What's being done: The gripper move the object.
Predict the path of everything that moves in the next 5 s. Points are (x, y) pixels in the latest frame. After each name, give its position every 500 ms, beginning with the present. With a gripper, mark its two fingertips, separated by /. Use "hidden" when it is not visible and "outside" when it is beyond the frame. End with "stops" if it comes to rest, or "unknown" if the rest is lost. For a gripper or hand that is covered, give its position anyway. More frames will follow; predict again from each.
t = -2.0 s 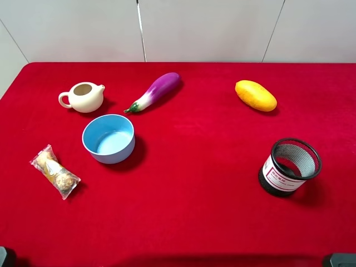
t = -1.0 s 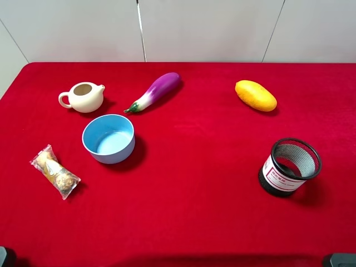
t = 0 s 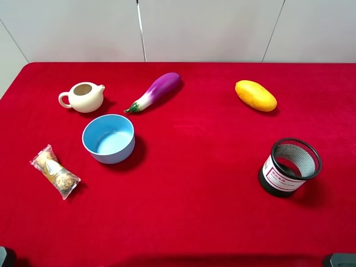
black robot gripper: outside outside outside outside (10, 93)/(0, 86) (38, 81)/(0, 71) (65, 76)/(21, 67) (95, 87)/(60, 74) (106, 94)/(75, 81) (110, 99)/(82, 87) (112, 107)/(84, 94)

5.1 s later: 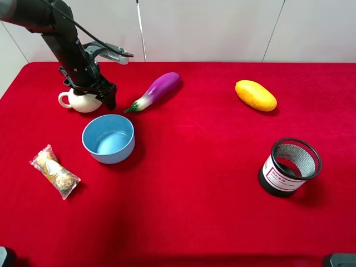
cream ceramic teapot: (83, 97) (83, 99) (84, 100) (83, 94) (79, 74) (76, 52) (112, 56) (155, 76) (185, 98) (197, 115) (209, 132)
black robot gripper: (112, 108)/(85, 95) (110, 113)/(88, 102) (105, 113)/(93, 105) (102, 106)/(95, 101) (99, 88)/(92, 83) (100, 66)/(93, 61) (135, 73)/(129, 67) (174, 97)/(169, 91) (200, 123)/(196, 115) (210, 141)/(207, 132) (220, 158)/(218, 149)

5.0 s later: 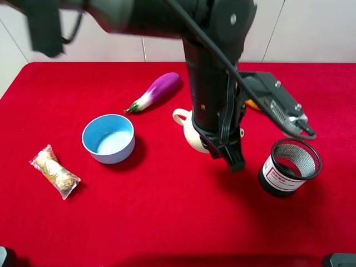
cream ceramic teapot: (209, 131) (217, 145) (221, 153) (222, 159) (224, 163) stops
black robot gripper: (219, 157)/(217, 148) (224, 169)/(223, 160) (226, 177)/(226, 167) (226, 183)/(226, 172) (226, 188)/(229, 165) (228, 183)/(232, 159) (222, 169)/(229, 145) (205, 145)/(220, 121) (191, 123)/(211, 93) (153, 111)/(160, 60) (78, 122)/(56, 49)

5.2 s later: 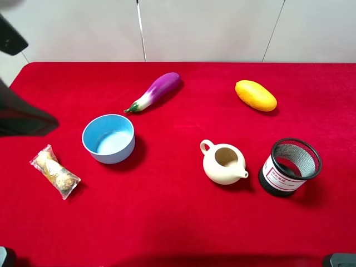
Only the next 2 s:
black robot gripper: (55, 126)/(23, 46) (23, 114)/(1, 37) outside outside outside

